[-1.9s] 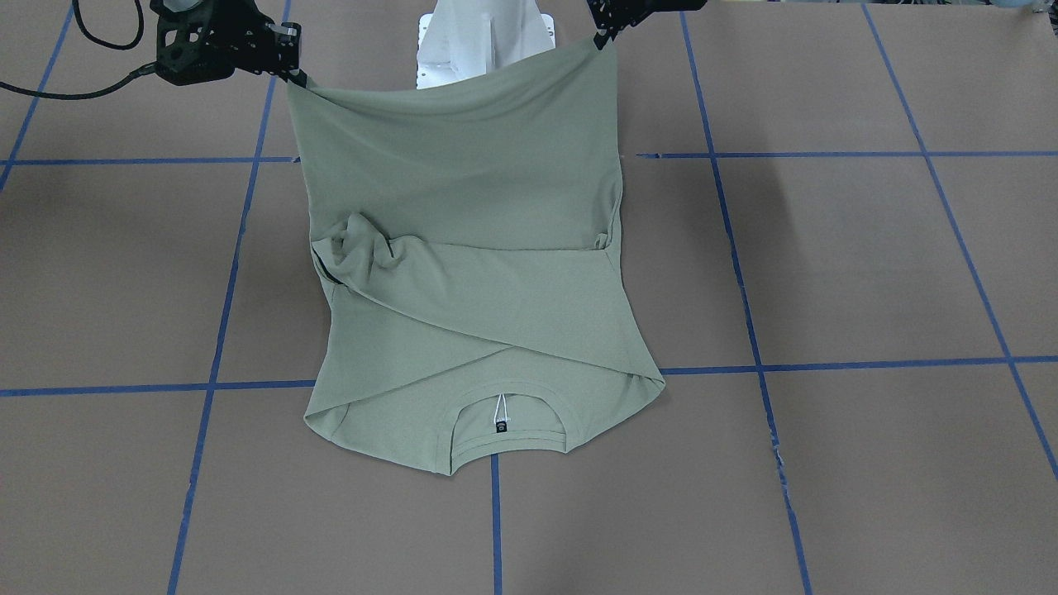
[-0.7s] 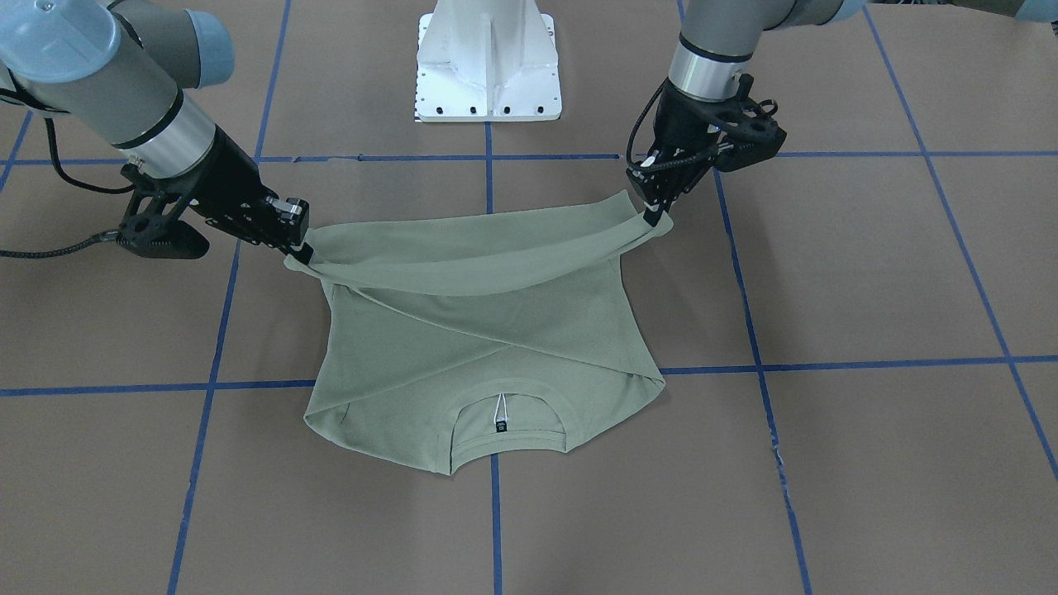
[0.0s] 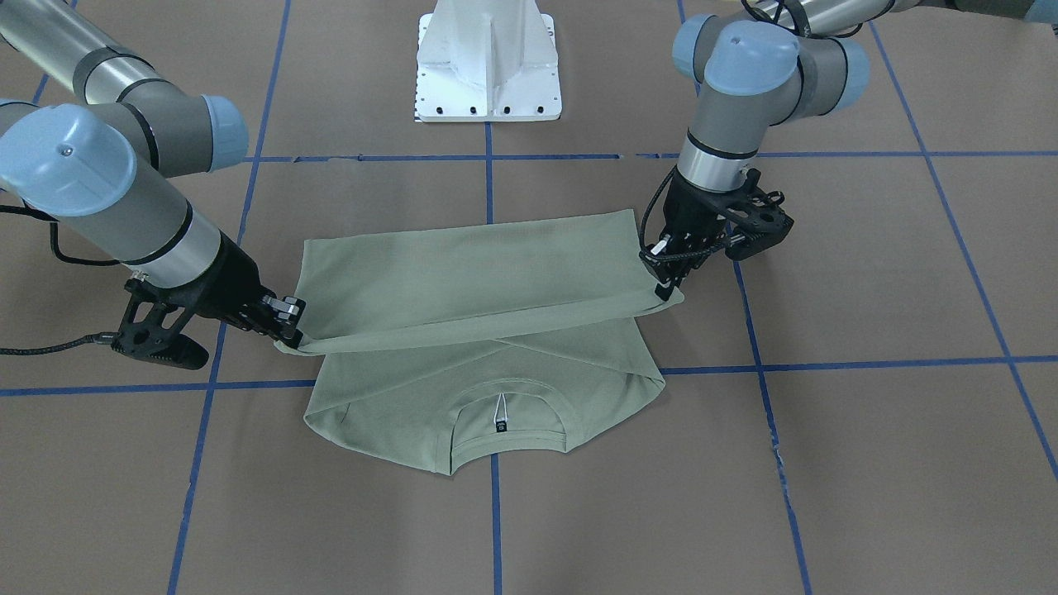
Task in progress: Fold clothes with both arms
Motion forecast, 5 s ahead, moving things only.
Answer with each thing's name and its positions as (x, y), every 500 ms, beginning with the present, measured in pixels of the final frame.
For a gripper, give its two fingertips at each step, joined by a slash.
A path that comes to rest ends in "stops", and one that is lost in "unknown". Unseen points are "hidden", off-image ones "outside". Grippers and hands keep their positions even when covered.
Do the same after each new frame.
robot's left gripper: (665, 293)/(662, 294) (663, 324)/(661, 325) (666, 337)/(663, 339) (654, 343)/(651, 345) (663, 350)/(660, 352) (670, 355)/(668, 357) (668, 356)/(665, 358) (669, 355)/(659, 361) (689, 338)/(645, 365) (686, 333)/(640, 359) (681, 329)/(634, 354)
robot's right gripper: (299, 338)/(296, 337) (301, 359)/(298, 358) (305, 366)/(302, 365) (312, 373)/(308, 372) (319, 384)/(316, 383) (314, 388)/(311, 387) (317, 387)/(313, 386) (327, 388)/(317, 387) (351, 388)/(292, 380) (336, 315)/(279, 312) (336, 274)/(282, 270)

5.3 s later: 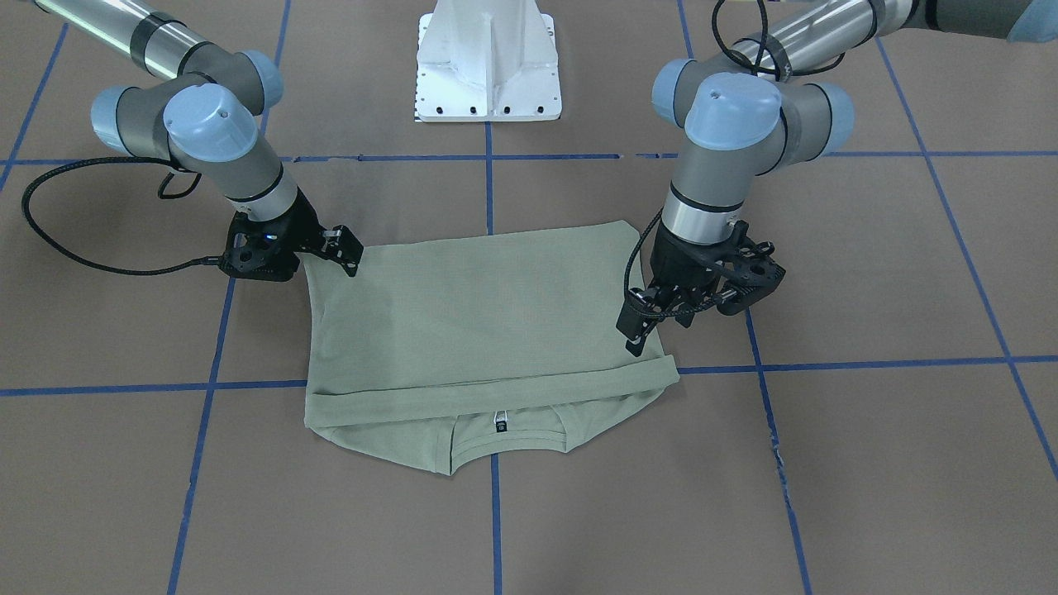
green T-shirt: (481, 340) (481, 340) (481, 340) (481, 340) (474, 336) (458, 327) (425, 292) (387, 251) (382, 240) (381, 233) (380, 226)
robot's left gripper: (681, 328)/(634, 354) (682, 327)/(635, 352) (682, 326)/(635, 351) (681, 326)/(634, 351) (679, 325)/(632, 350) (675, 322)/(628, 346) (673, 320)/(626, 344) (677, 322)/(629, 345) (671, 318)/(623, 341) (640, 293)/(590, 310) (585, 217)/(540, 231)
robot's right gripper: (352, 274)/(299, 270) (356, 273)/(303, 269) (353, 271)/(300, 266) (357, 268)/(311, 263) (343, 264)/(336, 263) (322, 243)/(317, 243) (285, 180)/(280, 180) (305, 114)/(300, 113) (322, 82)/(316, 82) (334, 90)/(288, 85) (322, 127)/(272, 125)

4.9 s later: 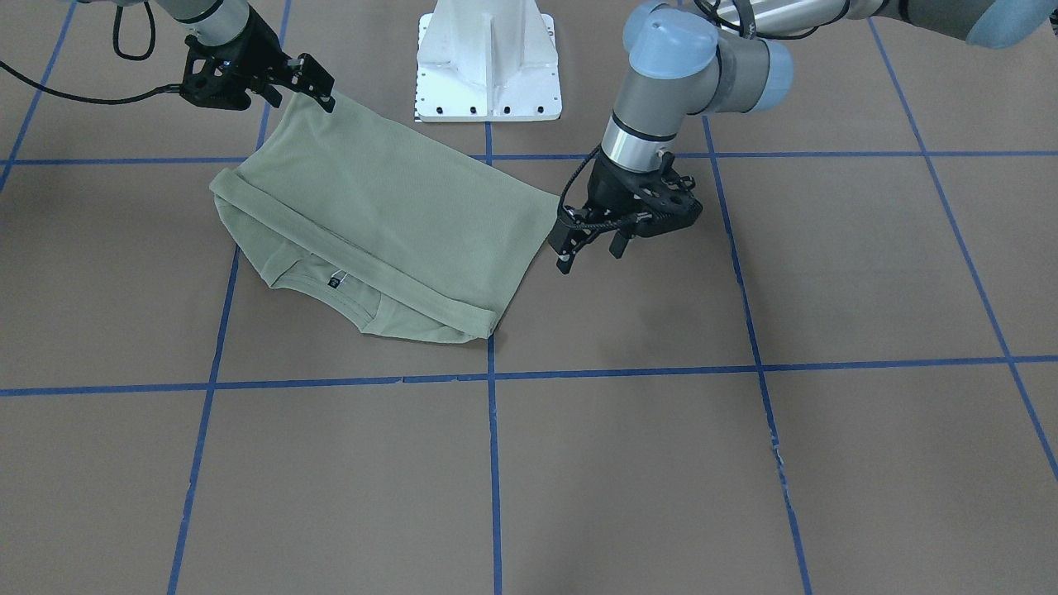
green T-shirt: (380, 226) (380, 226) (380, 226) (380, 226) (392, 233) (403, 240) (418, 255) (441, 293) (464, 332) (481, 360) (481, 360)
robot's left gripper: (594, 230)/(548, 243) (556, 181)/(517, 199) (557, 189)/(518, 208) (553, 193)/(521, 209) (539, 202)/(528, 208) (538, 212)/(535, 214) (568, 263)/(565, 265) (594, 343)/(591, 345) (583, 423)/(579, 425) (592, 471)/(575, 477) (609, 467)/(552, 480)
robot's right gripper: (326, 121)/(277, 118) (301, 150)/(251, 150) (298, 158)/(248, 158) (296, 160)/(246, 159) (294, 161)/(244, 160) (291, 163)/(241, 162) (285, 166)/(235, 164) (275, 174)/(225, 171) (276, 178)/(226, 176) (280, 184)/(230, 181) (286, 191)/(236, 188)

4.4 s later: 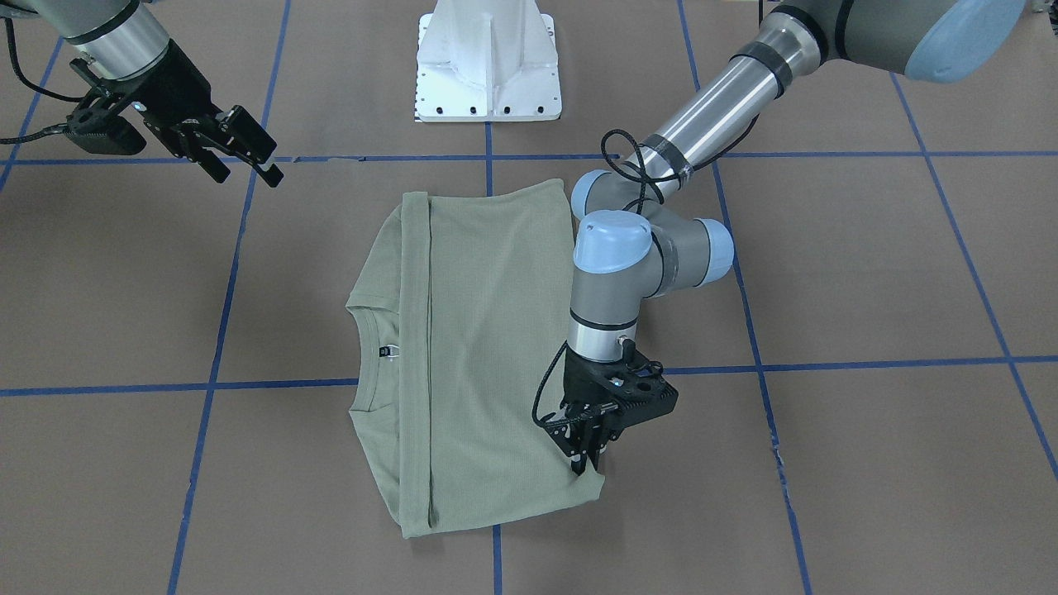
robot's left gripper: (584, 468)/(578, 470) (607, 472)/(556, 485) (634, 411)/(576, 420) (666, 314)/(608, 318) (675, 239)/(618, 236) (673, 230)/(616, 227) (671, 230)/(614, 227) (671, 230)/(614, 228) (668, 230)/(611, 227) (661, 226)/(605, 222) (659, 223)/(602, 218)
robot's right gripper: (278, 184)/(228, 180) (283, 187)/(233, 184) (300, 207)/(247, 205) (357, 227)/(295, 225) (410, 228)/(349, 229) (442, 223)/(385, 225) (438, 221)/(384, 223) (431, 219)/(378, 220) (433, 219)/(379, 221) (431, 219)/(378, 221) (423, 221)/(369, 222)

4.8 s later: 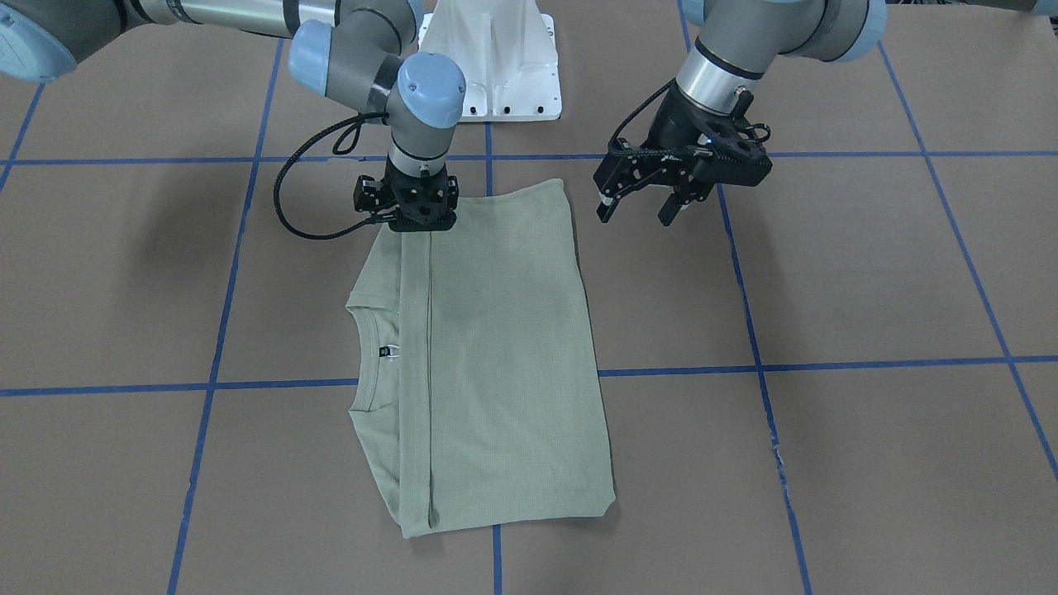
robot's right gripper: (428, 220)/(375, 221) (405, 223)/(350, 223) (351, 216)/(293, 215) (377, 238)/(316, 241) (411, 272)/(353, 277) (421, 265)/(365, 272) (414, 265)/(359, 271) (399, 272)/(343, 276) (364, 286)/(305, 291) (357, 295)/(295, 301) (396, 315)/(333, 325)

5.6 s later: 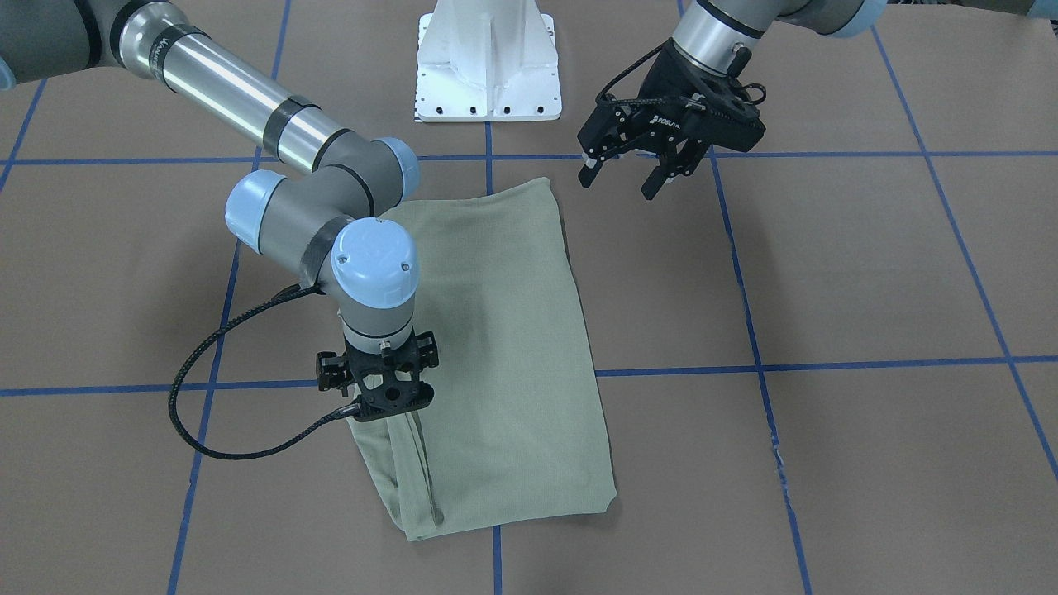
robot's left gripper: (644, 199)/(586, 188) (639, 188)/(580, 173) (638, 187)/(579, 172) (635, 185)/(575, 168) (638, 185)/(579, 169) (640, 187)/(581, 170) (640, 185)/(581, 169) (639, 185)/(580, 168) (638, 184)/(578, 167) (638, 184)/(578, 167) (631, 178)/(572, 162)
robot's right gripper: (414, 372)/(351, 386) (404, 387)/(341, 402) (392, 398)/(329, 413) (362, 417)/(296, 432) (382, 425)/(314, 442) (416, 438)/(350, 457) (423, 456)/(360, 476) (417, 465)/(353, 485) (392, 483)/(325, 502) (364, 497)/(295, 515) (374, 484)/(301, 506)

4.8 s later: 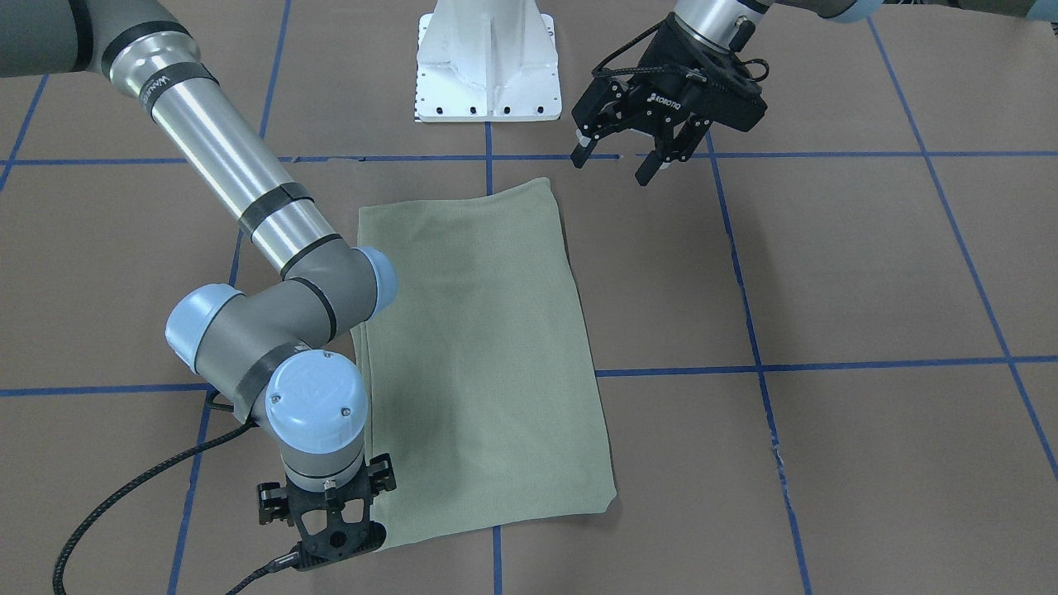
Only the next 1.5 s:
robot's left gripper: (636, 183)/(577, 165) (610, 168)/(554, 155) (568, 171)/(519, 172) (564, 183)/(519, 193)
robot's right gripper: (369, 500)/(297, 520) (370, 438)/(296, 460) (337, 336)/(266, 354) (318, 286)/(249, 304)

